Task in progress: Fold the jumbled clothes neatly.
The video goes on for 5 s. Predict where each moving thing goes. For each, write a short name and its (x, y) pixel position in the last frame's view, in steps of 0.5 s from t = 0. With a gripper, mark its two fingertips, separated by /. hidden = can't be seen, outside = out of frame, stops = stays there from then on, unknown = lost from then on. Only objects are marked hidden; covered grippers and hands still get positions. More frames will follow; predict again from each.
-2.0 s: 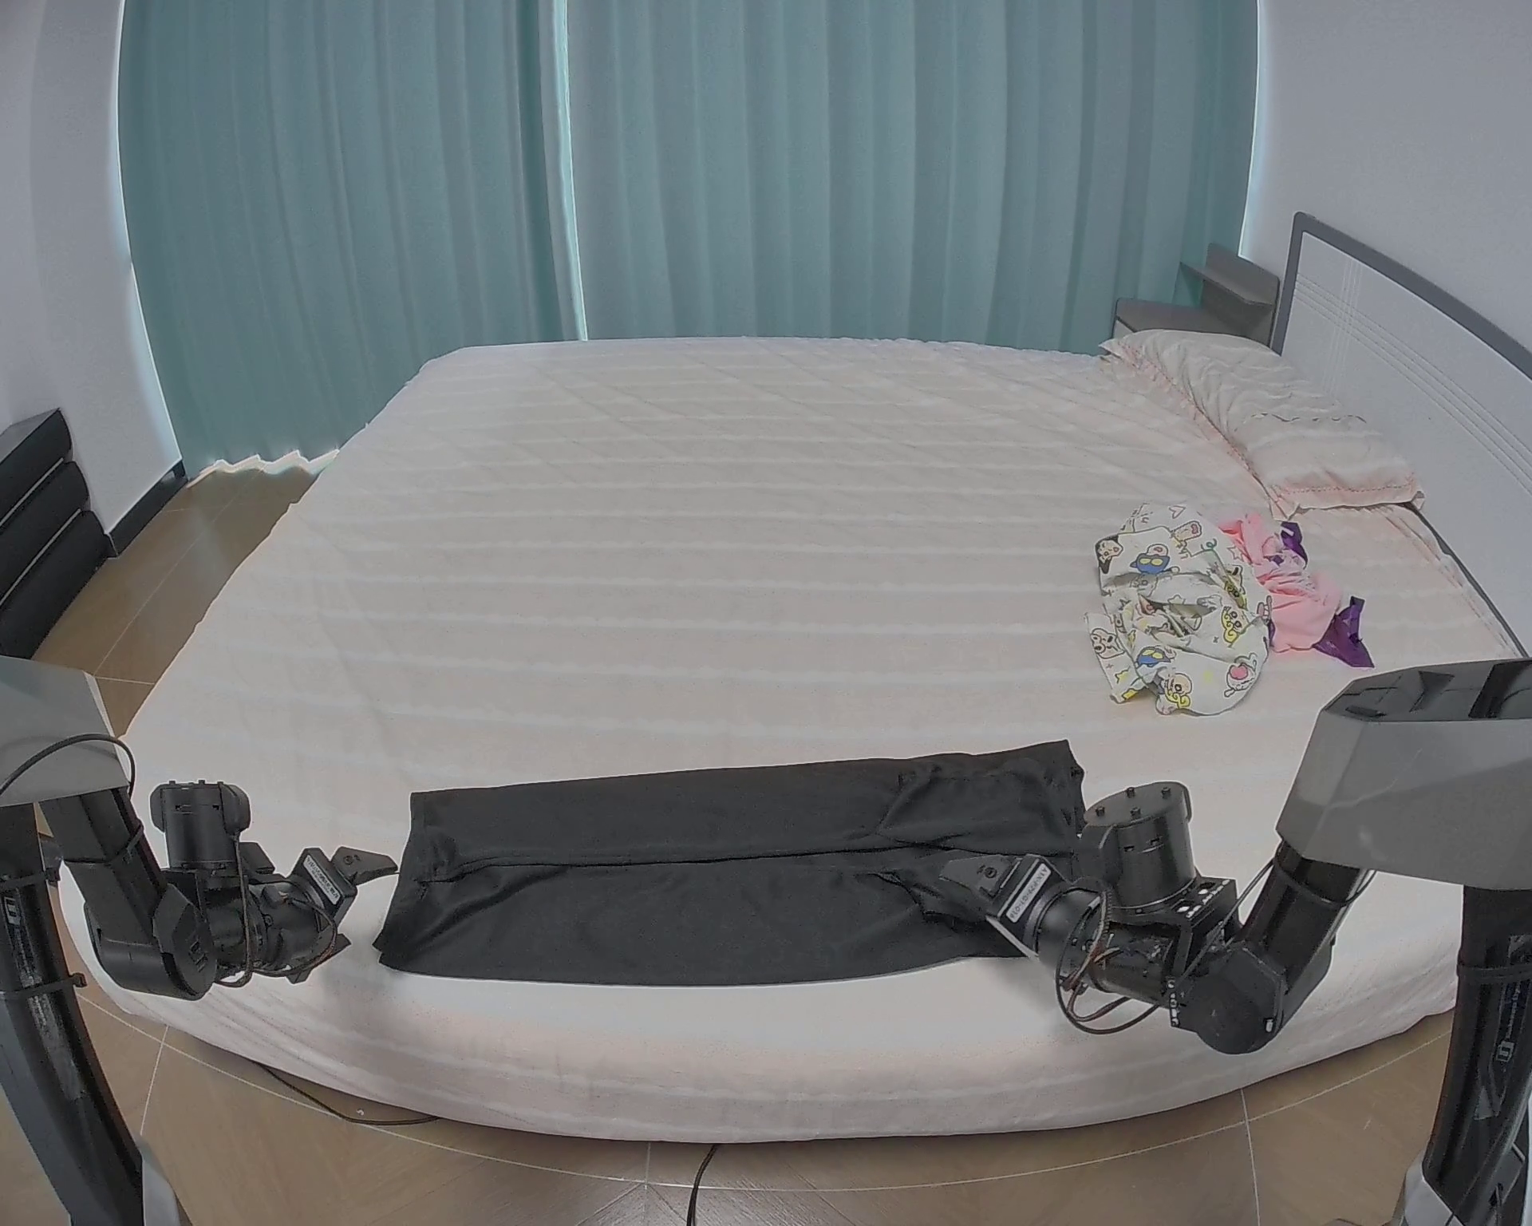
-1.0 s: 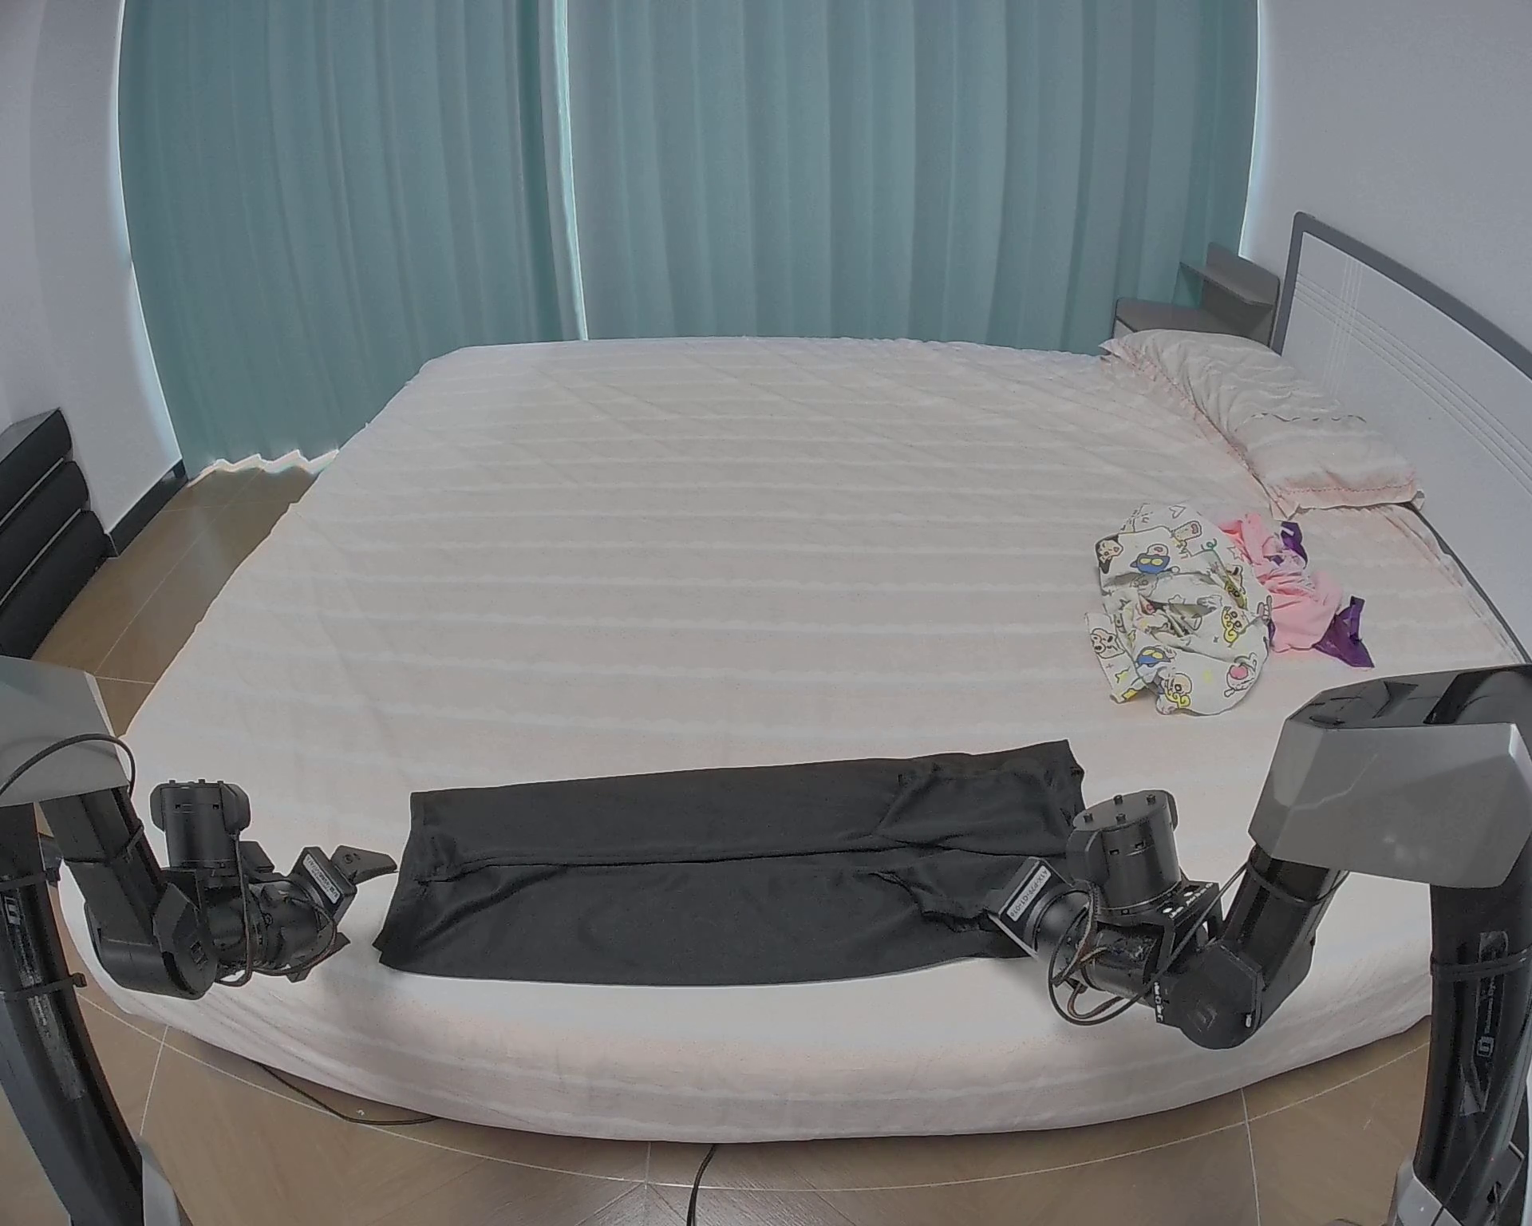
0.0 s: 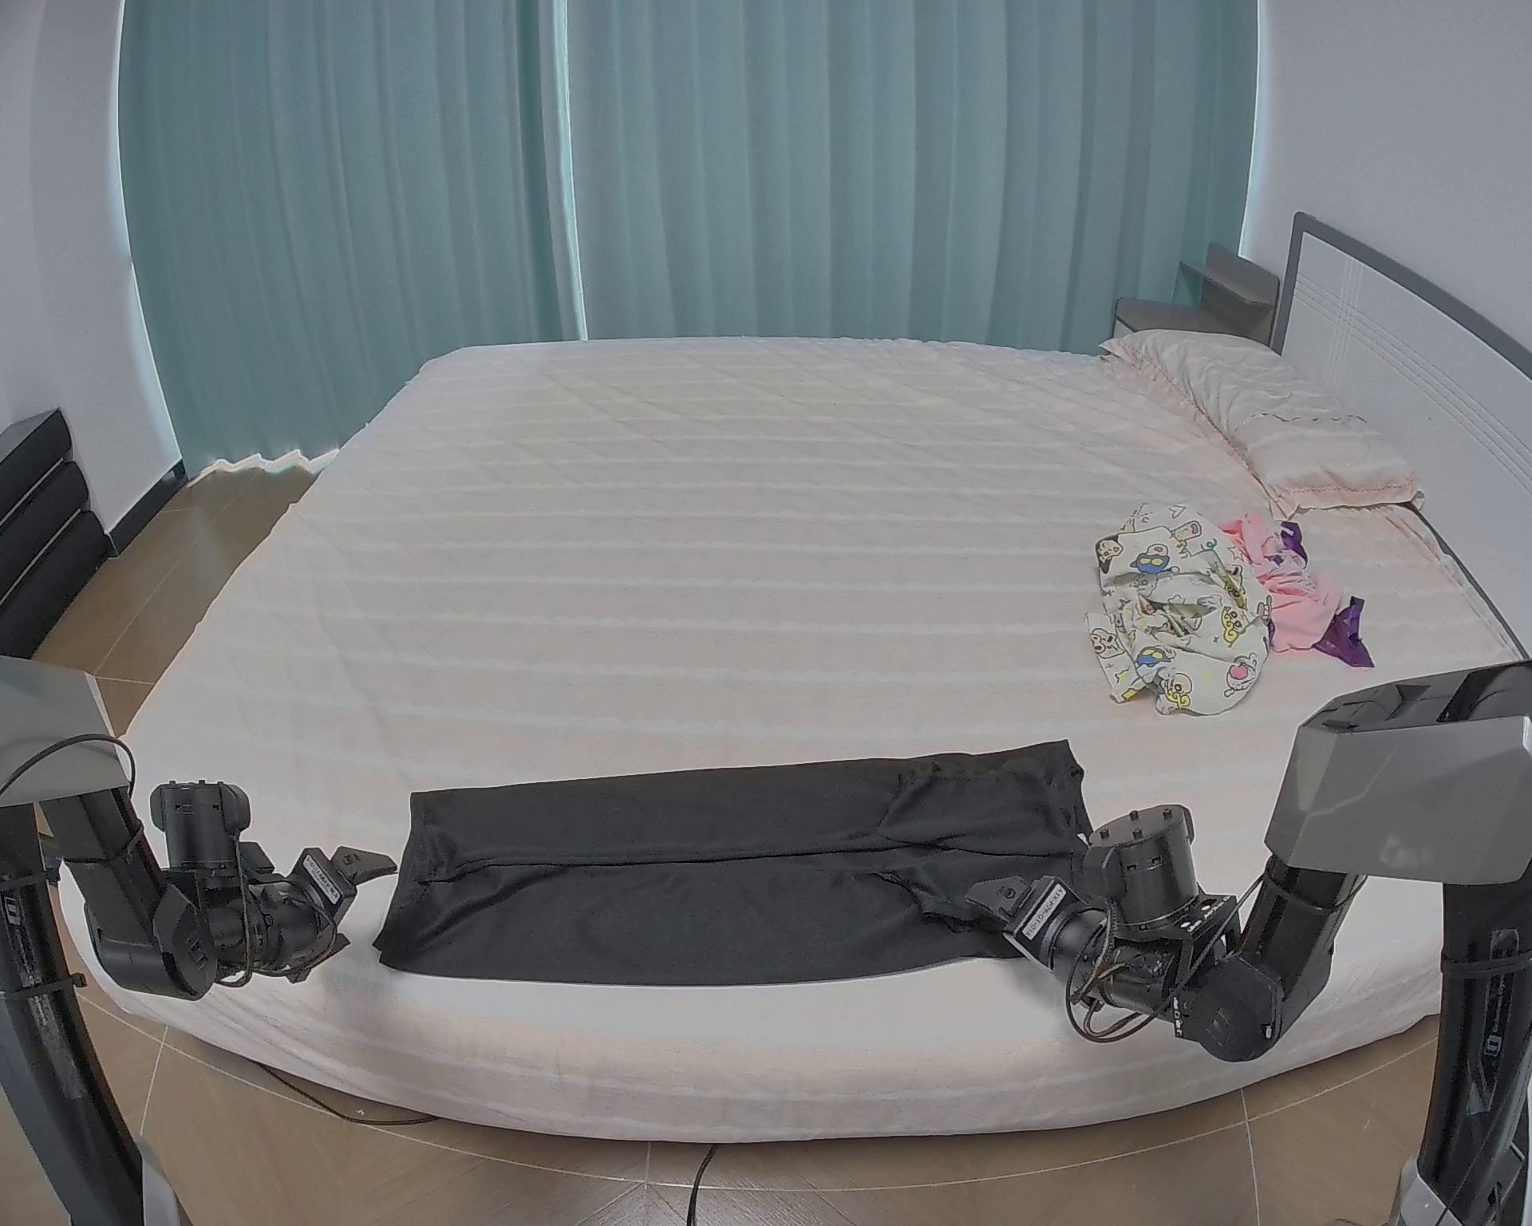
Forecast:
robot's right gripper: (977, 891)/(1046, 956) (981, 860)/(1040, 936) (1010, 890)/(1025, 908) (1026, 895)/(1029, 899) (1043, 872)/(1047, 875) (1056, 844)/(1059, 848) (1055, 820)/(1059, 824) (1056, 815)/(1060, 819) (1050, 842)/(1082, 865) (1035, 840)/(1118, 897) (1015, 847)/(1090, 902)

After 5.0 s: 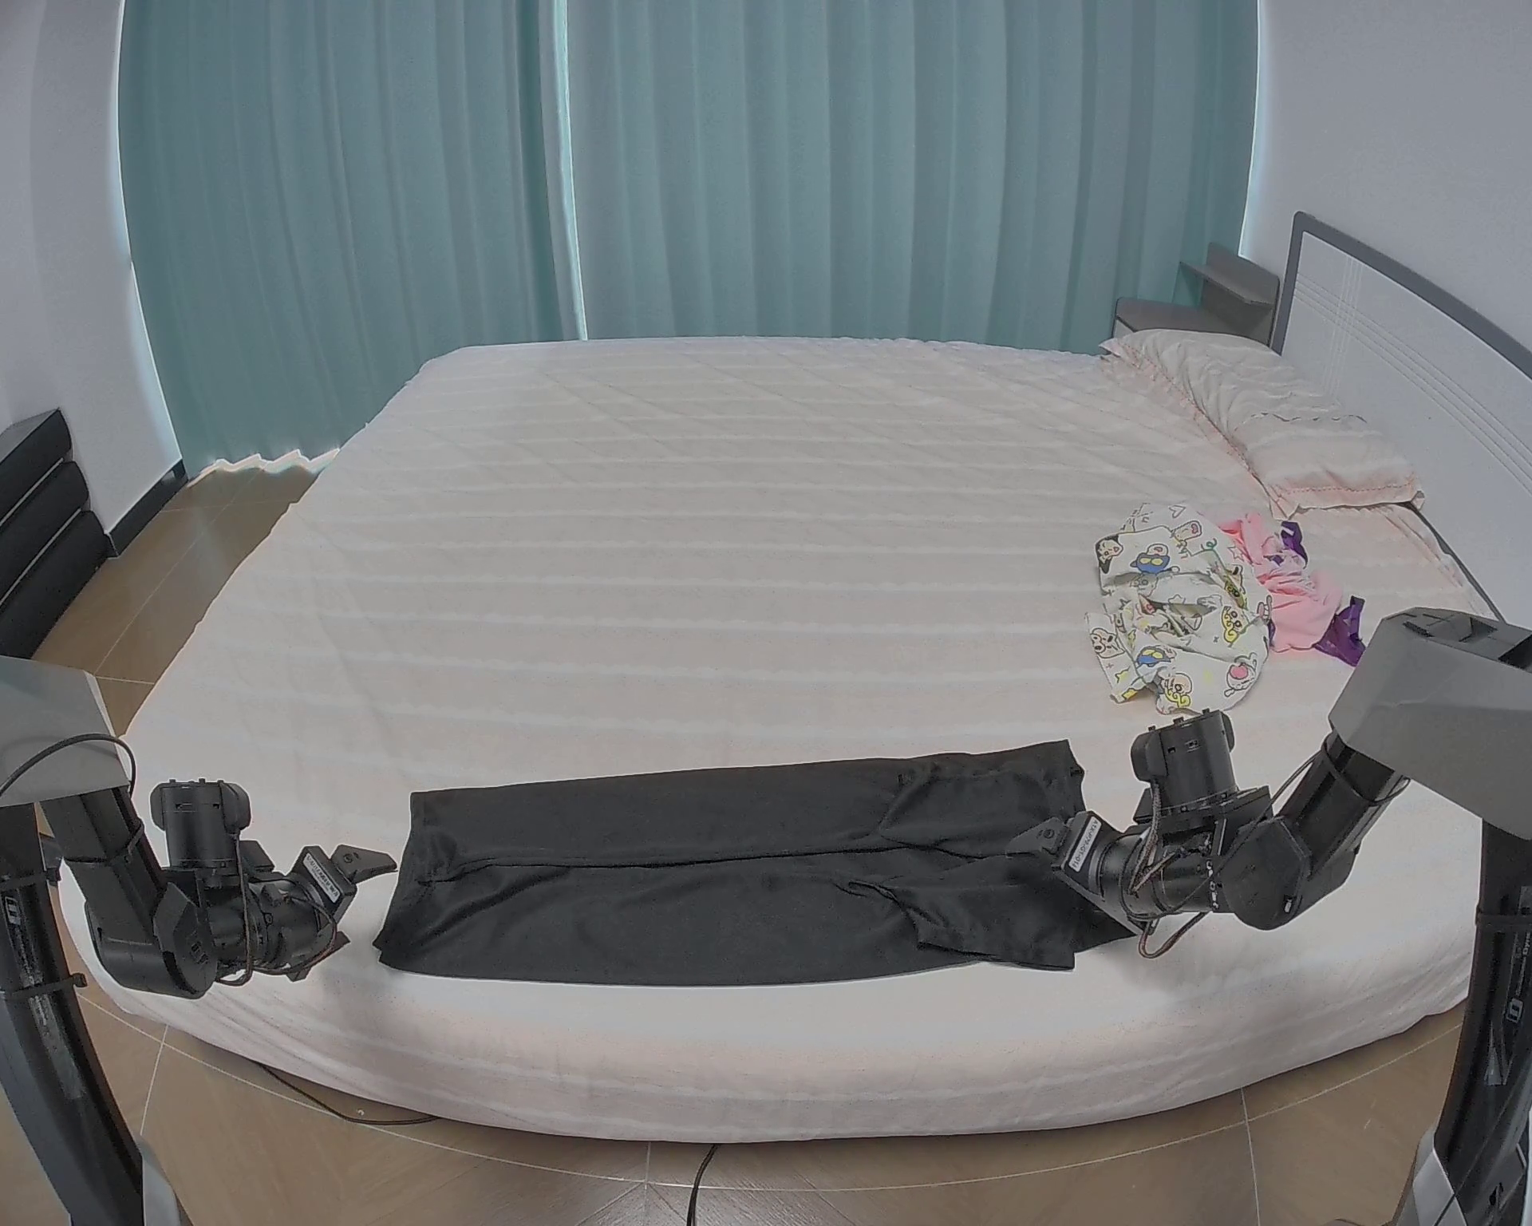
black shirt: (766, 872) (766, 872) (766, 872) (766, 872) (766, 915) (767, 953) stops
robot's left gripper: (345, 937)/(391, 865) (345, 937)/(391, 865) (345, 937)/(391, 865) (345, 937)/(391, 864) (335, 927)/(379, 852) (334, 918)/(392, 861) (363, 939)/(439, 913) (375, 944)/(454, 927) (389, 950)/(465, 932) (397, 944)/(470, 925) (384, 936)/(457, 917)
robot's right gripper: (1015, 847)/(1090, 902) (1045, 863)/(1049, 866) (1057, 847)/(1065, 854) (1061, 800)/(1125, 861) (1097, 810)/(1149, 883) (1098, 839)/(1144, 913) (1086, 854)/(1135, 926) (1083, 855)/(1131, 926) stops

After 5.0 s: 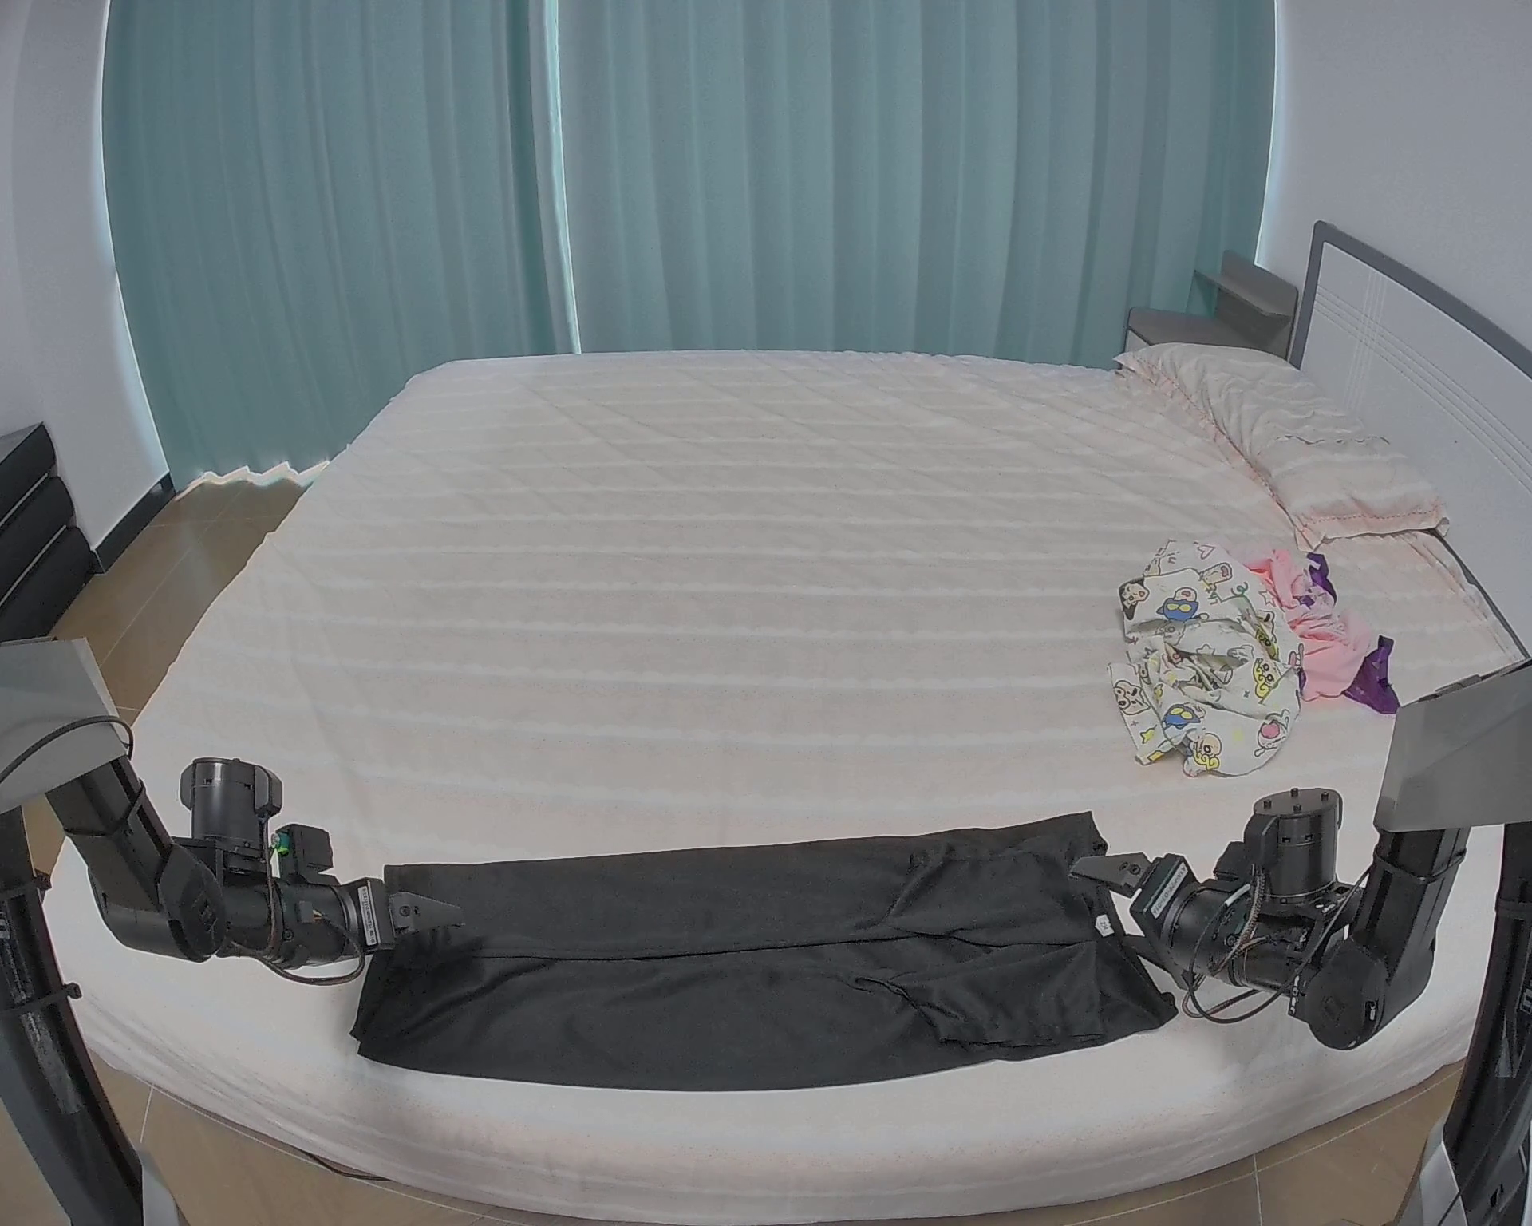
black shirt: (768, 960) (768, 960) (768, 960) (769, 960) (769, 960) (753, 962) (720, 965) (625, 967) (627, 970) (663, 970) (695, 970)
robot's left gripper: (384, 936)/(457, 917) (383, 946)/(458, 939) (403, 953)/(472, 945) (415, 951)/(462, 946) (420, 945)/(425, 945) (371, 931)/(376, 930) (325, 927)/(329, 926) (225, 891)/(229, 889) (264, 901)/(269, 898) (388, 879)/(395, 876) (489, 881)/(497, 878)

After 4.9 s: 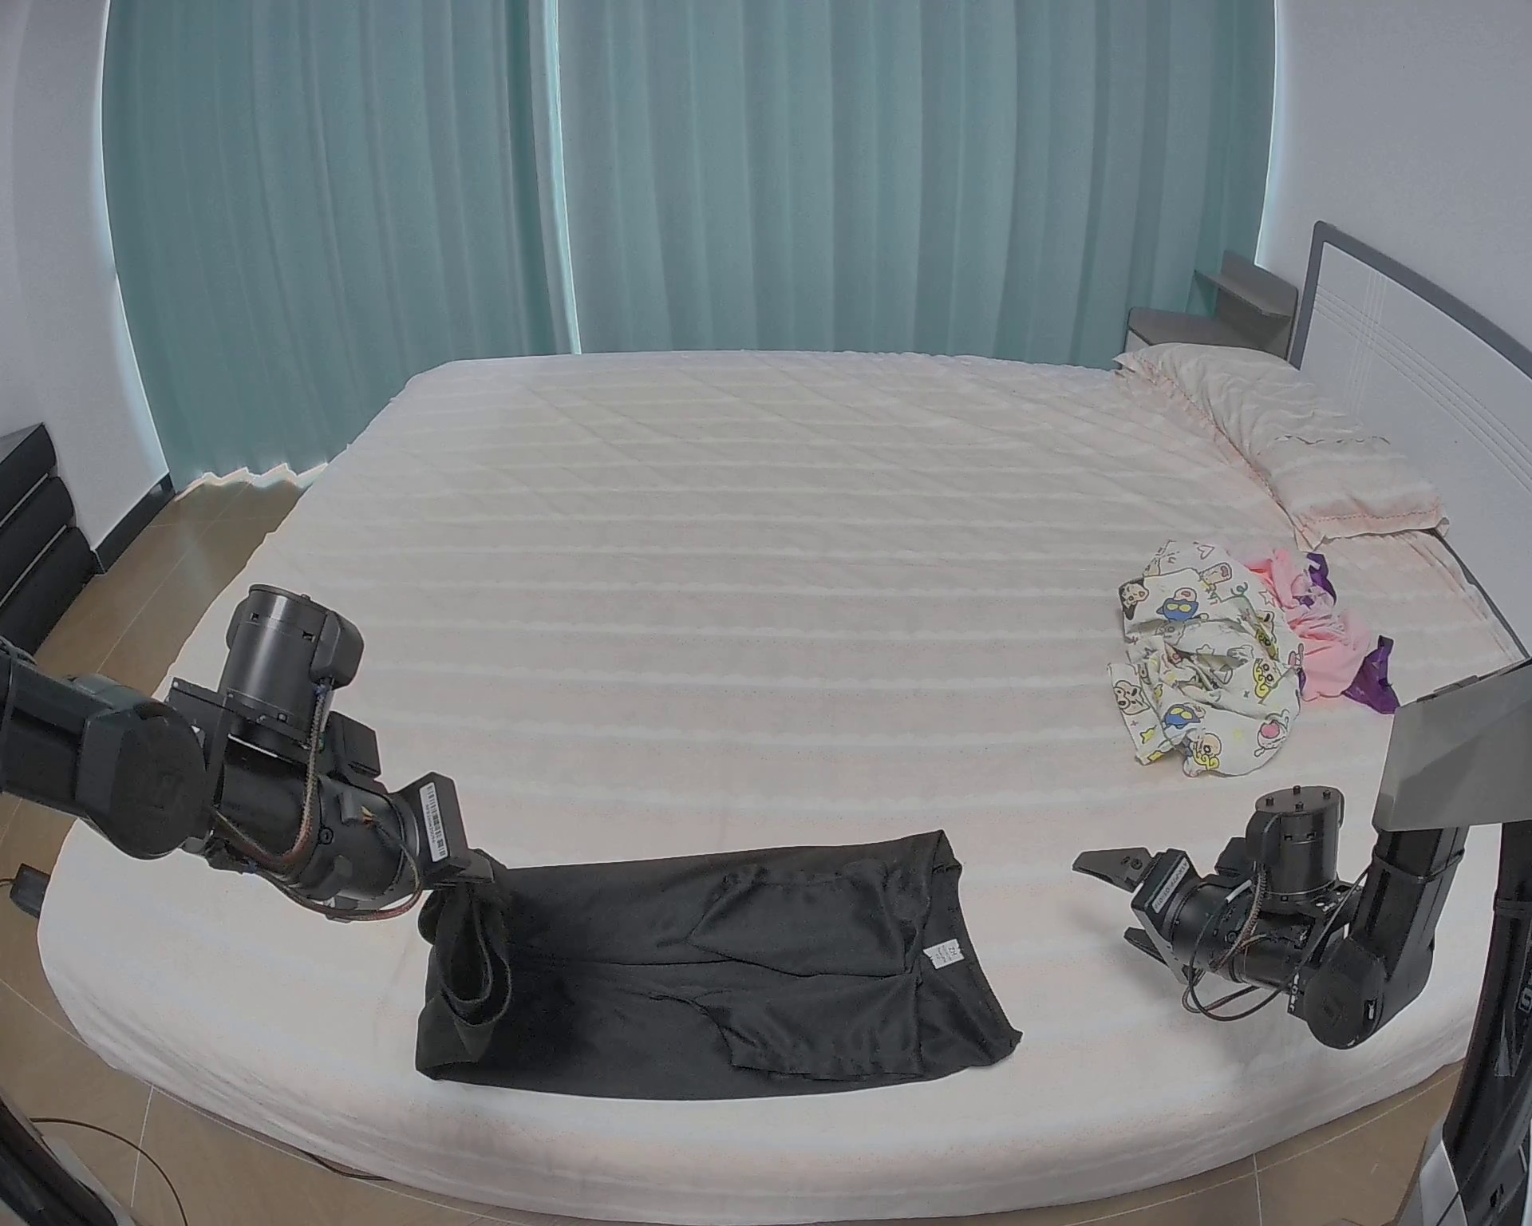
black shirt: (692, 970) (705, 969) (693, 965) (617, 965) (587, 967) (588, 971) (589, 975) (590, 978) (591, 979) (591, 979) (595, 951)
robot's left gripper: (475, 876)/(483, 873) (522, 886)/(530, 883) (528, 886)/(536, 884) (540, 884)/(548, 881) (584, 875)/(592, 872) (657, 886)/(665, 883) (719, 894)/(727, 891) (702, 904)/(783, 869) (689, 887)/(801, 833) (660, 914)/(775, 861) (530, 1016)/(623, 940)

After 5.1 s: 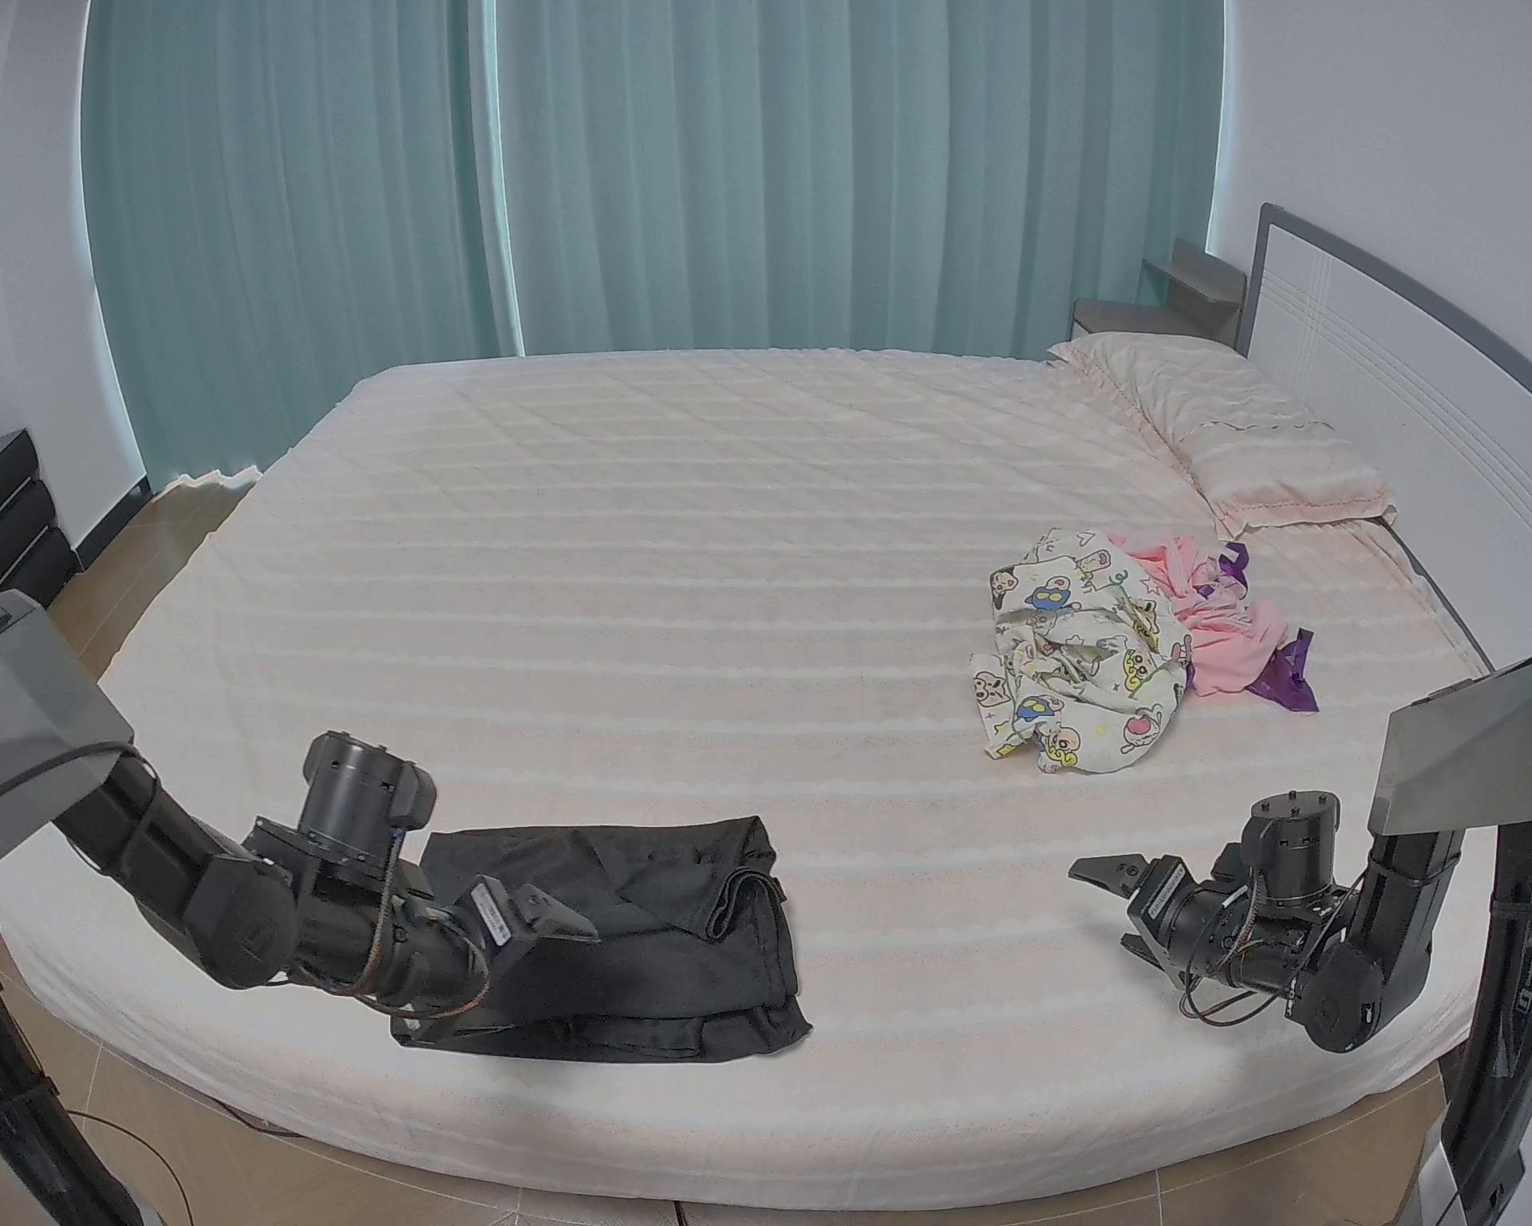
black shirt: (596, 943) (605, 935) (664, 941) (729, 953) (742, 955) stops
robot's left gripper: (509, 1019)/(593, 936) (452, 978)/(510, 878) (417, 961)/(462, 854) (413, 960)/(457, 853) (415, 964)/(459, 857) (416, 953)/(458, 847) (416, 961)/(459, 855) (419, 967)/(463, 863) (421, 965)/(464, 861) (429, 954)/(468, 851) (433, 961)/(472, 859)
robot's right gripper: (1077, 867)/(1126, 935) (1074, 869)/(1123, 938) (1034, 850)/(1088, 915) (920, 880)/(992, 935) (839, 921)/(922, 967) (806, 899)/(884, 939) (867, 872)/(871, 874) (900, 822)/(904, 825) (893, 787)/(963, 846) (907, 884)/(985, 909) (888, 966)/(968, 966)

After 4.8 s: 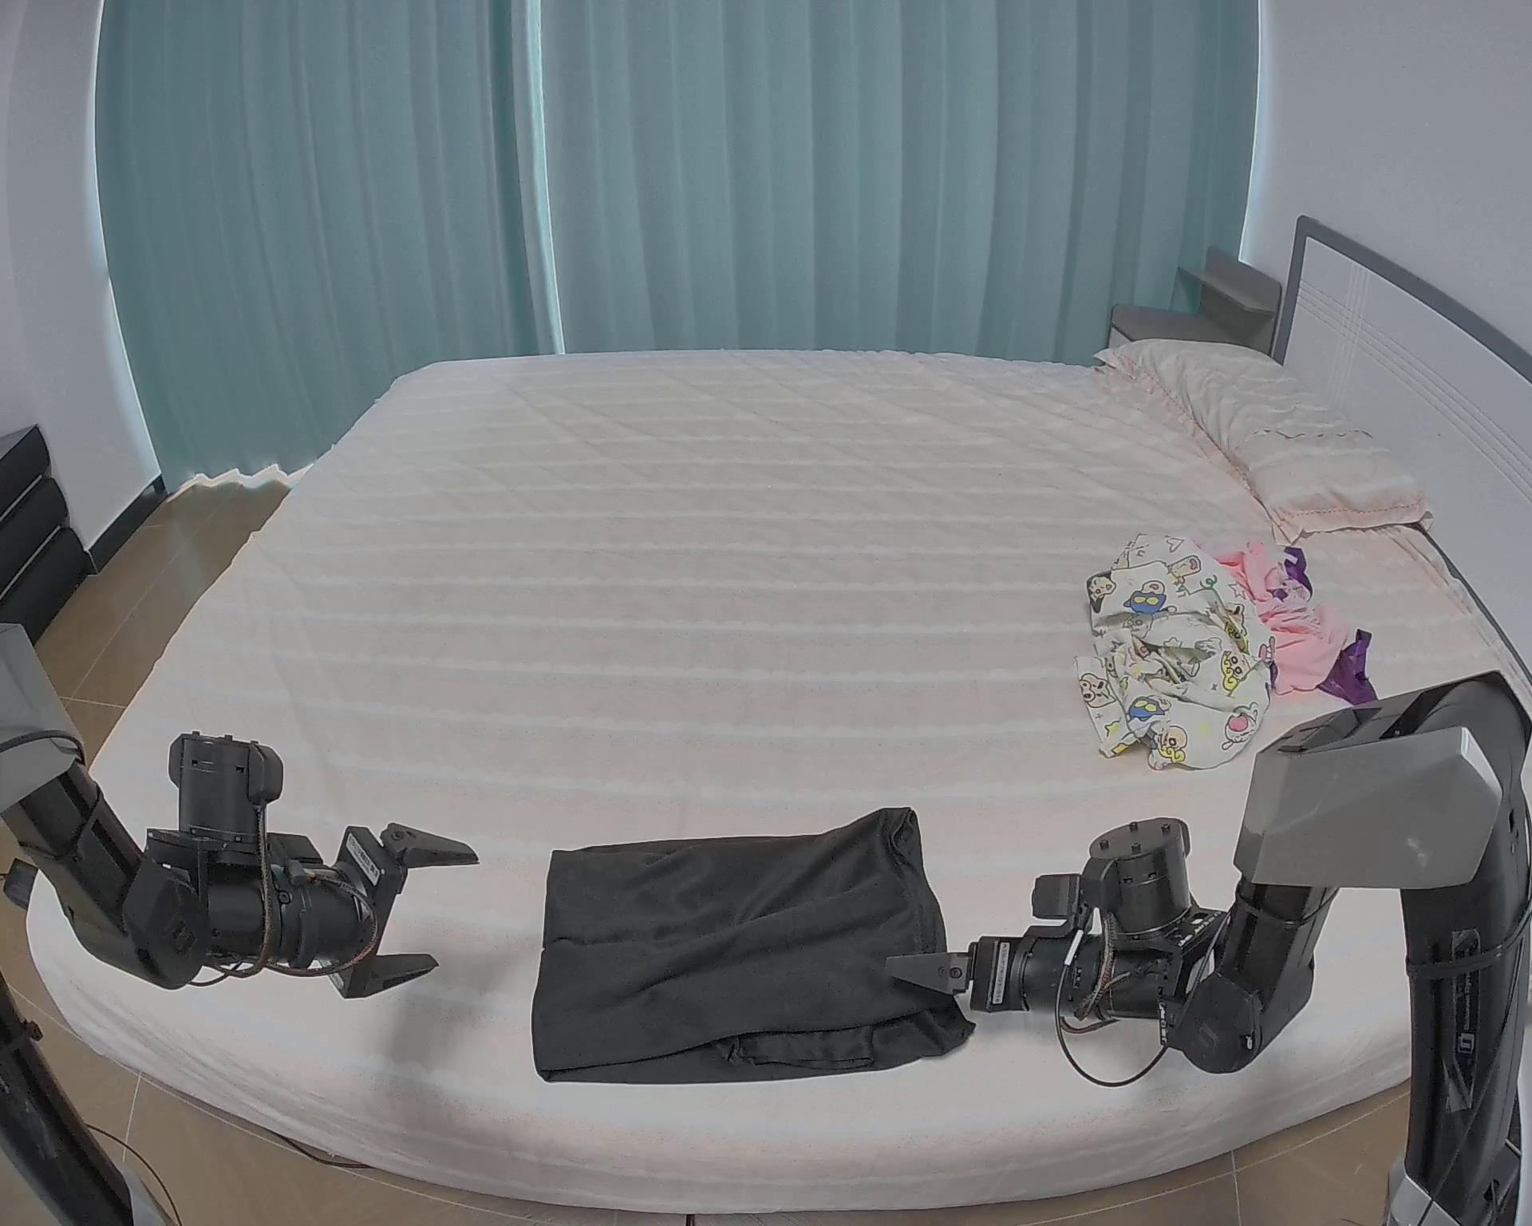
black shirt: (744, 953) (744, 953) (748, 954) (752, 955) (758, 956) (764, 958) (764, 958) (764, 958) (768, 957) stops
robot's right gripper: (894, 958)/(973, 959) (878, 971)/(958, 970) (931, 989)/(936, 989) (949, 979)/(953, 978) (967, 1012)/(972, 1011) (924, 1004)/(1011, 988) (902, 865)/(987, 879) (866, 829)/(952, 848) (916, 819)/(921, 820) (943, 800)/(948, 801) (928, 799)/(964, 810)

